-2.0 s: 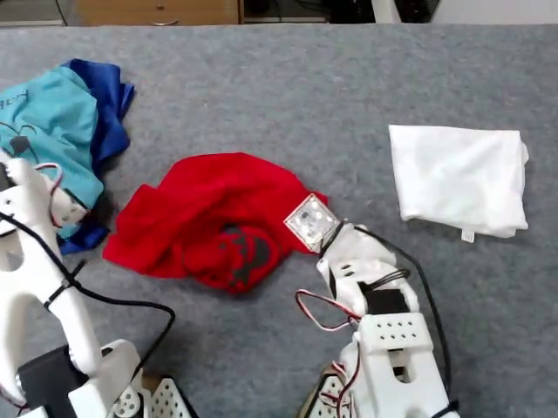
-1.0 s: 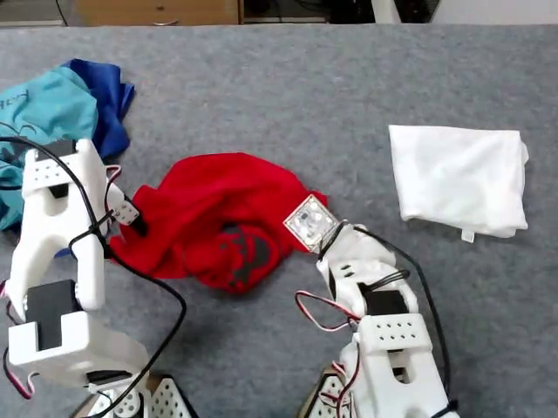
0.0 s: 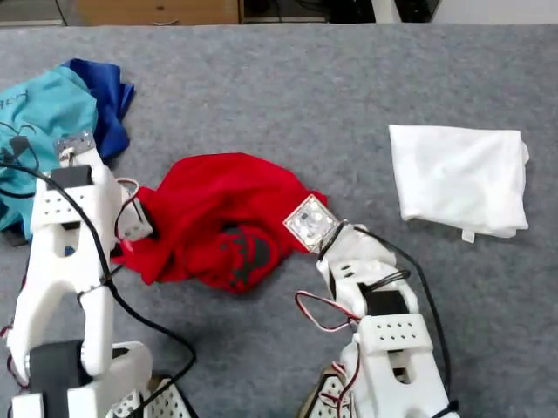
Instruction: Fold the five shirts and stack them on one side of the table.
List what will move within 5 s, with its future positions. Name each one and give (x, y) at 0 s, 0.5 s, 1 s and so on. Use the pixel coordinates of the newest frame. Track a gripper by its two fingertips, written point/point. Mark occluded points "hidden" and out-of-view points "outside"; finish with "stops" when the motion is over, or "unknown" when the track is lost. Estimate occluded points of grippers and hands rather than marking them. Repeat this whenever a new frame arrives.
red shirt: (219, 220) (219, 220) (218, 220) (217, 220) (215, 220) (218, 218) (235, 204) (251, 191) (264, 194) (270, 222) (252, 175)
left gripper: (152, 233)/(116, 249) (153, 241)/(129, 248) (144, 234)/(137, 237) (137, 230)/(133, 232) (127, 222)/(122, 225) (110, 215)/(106, 218) (68, 209)/(65, 213) (25, 202)/(24, 208) (0, 202)/(0, 207) (0, 209)/(0, 214) (80, 128)/(76, 131)
right gripper: (320, 226)/(325, 223) (320, 226)/(325, 223) (320, 226)/(325, 223) (320, 226)/(325, 223) (320, 226)/(325, 223) (335, 214)/(340, 211) (408, 153)/(417, 151) (482, 91)/(493, 90) (523, 42)/(535, 41) (514, 10)/(527, 9) (369, 22)/(377, 20)

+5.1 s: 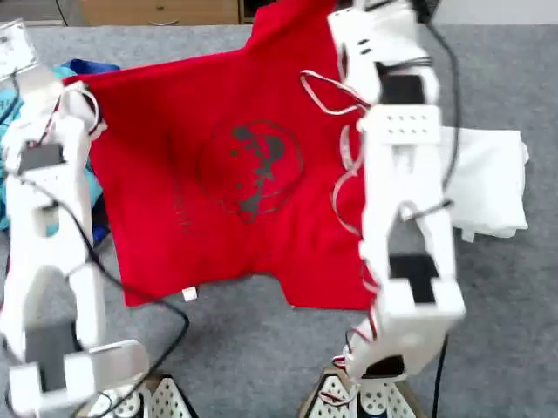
red shirt: (248, 165) (251, 176) (257, 203) (257, 212) (256, 219) (253, 221) stops
left gripper: (96, 111)/(91, 114) (100, 125)/(95, 128) (113, 172)/(108, 174) (122, 212)/(117, 214) (128, 247)/(122, 249) (121, 259)/(116, 261) (120, 264)/(115, 266) (130, 280)/(124, 282) (133, 287)/(124, 289) (140, 292)/(119, 294) (133, 282)/(95, 286)
right gripper: (340, 24)/(347, 22) (334, 37)/(341, 34) (331, 74)/(338, 71) (349, 142)/(355, 138) (363, 204)/(369, 200) (367, 237)/(373, 234) (368, 248)/(374, 244) (359, 267)/(365, 263) (356, 274)/(364, 269) (354, 281)/(368, 266) (359, 286)/(396, 238)

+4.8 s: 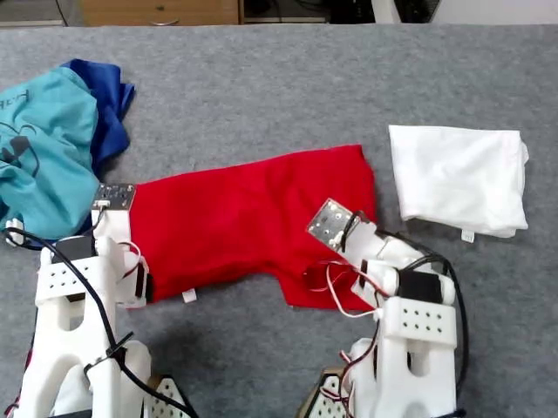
left gripper: (149, 293)/(109, 296) (110, 265)/(74, 270) (121, 221)/(85, 230) (134, 215)/(99, 224) (130, 214)/(98, 222) (126, 214)/(95, 223) (123, 219)/(90, 230) (126, 236)/(95, 247) (130, 253)/(101, 264) stops
right gripper: (353, 287)/(379, 256) (369, 283)/(421, 212) (351, 239)/(388, 198) (344, 178)/(373, 159) (351, 156)/(376, 138) (351, 145)/(373, 129) (340, 163)/(363, 144) (338, 216)/(357, 198) (336, 270)/(352, 252) (334, 287)/(347, 269) (329, 294)/(340, 275)

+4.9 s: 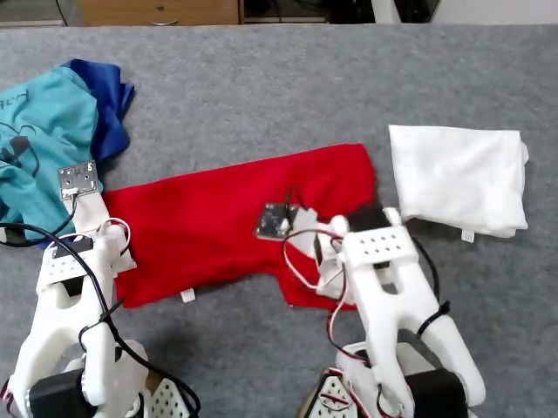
left gripper: (131, 257)/(102, 267) (131, 257)/(102, 267) (131, 257)/(102, 267) (131, 257)/(102, 267) (131, 257)/(102, 267) (131, 257)/(102, 267) (124, 242)/(97, 252) (117, 227)/(92, 236) (135, 261)/(109, 266) (135, 261)/(109, 266) (118, 231)/(93, 238)
right gripper: (333, 293)/(344, 274) (315, 296)/(324, 277) (306, 294)/(314, 276) (303, 294)/(311, 276) (296, 302)/(303, 285) (297, 305)/(304, 286) (312, 279)/(322, 260) (327, 254)/(340, 234) (344, 222)/(360, 205) (349, 198)/(366, 182) (344, 180)/(361, 164)

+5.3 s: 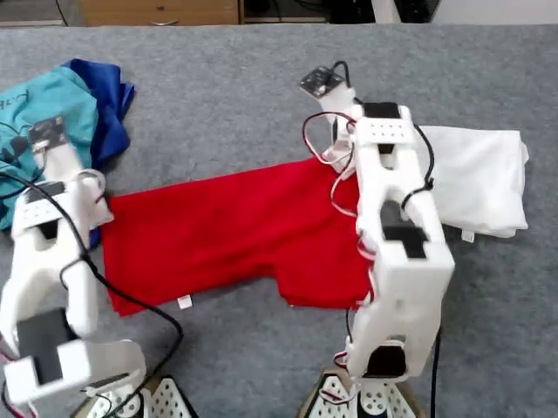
left gripper: (108, 212)/(84, 221) (97, 212)/(73, 220) (104, 235)/(79, 245) (118, 263)/(92, 273) stops
right gripper: (341, 169)/(358, 153) (347, 144)/(366, 129) (357, 164)/(376, 148) (359, 266)/(376, 250) (371, 286)/(388, 270) (360, 276)/(380, 253) (349, 291)/(364, 267) (338, 307)/(349, 282) (327, 322)/(333, 297) (332, 300)/(335, 292) (330, 244)/(334, 239)

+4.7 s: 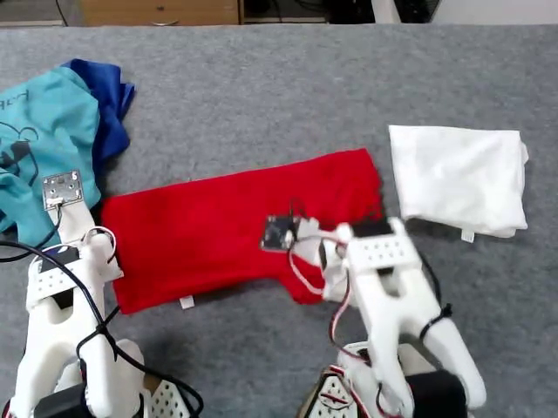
red shirt: (248, 229) (235, 222) (235, 221) (234, 221) (234, 220) (234, 220) (234, 220) (234, 220) (236, 220) (245, 218) (254, 216)
left gripper: (118, 264)/(92, 273) (118, 264)/(92, 273) (112, 255)/(84, 265) (107, 246)/(76, 257) (101, 237)/(68, 248) (129, 255)/(89, 266) (135, 258)/(96, 267) (133, 256)/(102, 263) (134, 253)/(117, 256) (158, 241)/(146, 243) (182, 229)/(175, 229)
right gripper: (335, 292)/(338, 286) (326, 212)/(330, 208) (334, 200)/(345, 191) (342, 188)/(360, 174) (350, 176)/(374, 158) (352, 201)/(376, 188) (359, 201)/(383, 192) (359, 201)/(383, 192) (363, 200)/(386, 192) (380, 197)/(404, 192) (398, 193)/(421, 192)

